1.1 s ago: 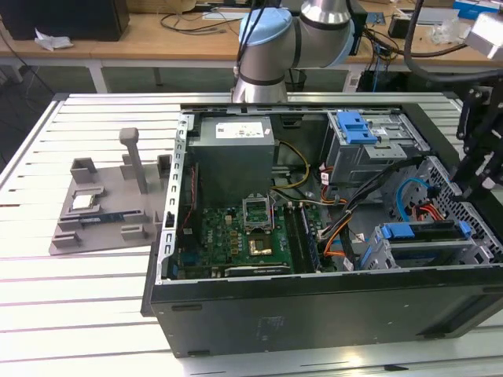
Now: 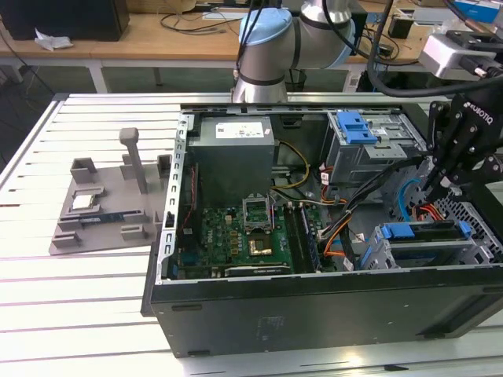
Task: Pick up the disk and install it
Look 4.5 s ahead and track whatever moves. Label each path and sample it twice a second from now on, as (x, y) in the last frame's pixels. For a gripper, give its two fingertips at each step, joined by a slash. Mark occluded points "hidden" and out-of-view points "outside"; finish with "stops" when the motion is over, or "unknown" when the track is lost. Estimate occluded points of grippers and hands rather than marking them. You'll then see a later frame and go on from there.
black robot gripper: (424, 188)/(431, 201) (423, 196)/(429, 207) (423, 204)/(428, 213) (422, 211)/(427, 219) (421, 215)/(426, 223) (420, 218)/(425, 225) (420, 220)/(424, 227) (420, 222)/(424, 229) (425, 215)/(430, 222) (435, 203)/(439, 210)

